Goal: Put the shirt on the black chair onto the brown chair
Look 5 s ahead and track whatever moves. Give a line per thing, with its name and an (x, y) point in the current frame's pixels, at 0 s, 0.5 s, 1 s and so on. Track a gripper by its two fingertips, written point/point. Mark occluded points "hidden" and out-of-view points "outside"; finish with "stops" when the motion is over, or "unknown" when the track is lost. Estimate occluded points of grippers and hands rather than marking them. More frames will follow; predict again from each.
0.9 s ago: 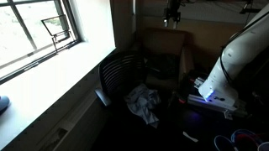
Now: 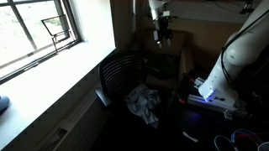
black two-finger gripper: (161, 47)/(170, 45) (144, 60)/(154, 57) (129, 72)/(139, 68) (122, 80)/(132, 77) (120, 84)/(129, 80) (132, 91)/(139, 86) (140, 96)/(148, 92) (141, 100)/(149, 95) (143, 103)/(149, 98) (140, 104)/(145, 99) (140, 102)/(142, 100)

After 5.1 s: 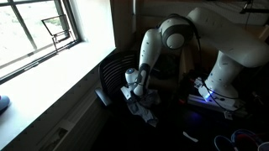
light blue shirt: (143, 104) (142, 98) (140, 89) (140, 80) (141, 67) (141, 47) (140, 43) (154, 26) (158, 34) (164, 39) (172, 37)
black two-finger gripper: (140, 102)/(142, 100) (137, 90)/(138, 89) (136, 72)/(137, 71) (137, 55)/(138, 54) (138, 39)/(139, 38) (141, 15)/(142, 14) (142, 8)/(143, 7) outside outside (169, 17)/(172, 17) (169, 10)/(176, 11)

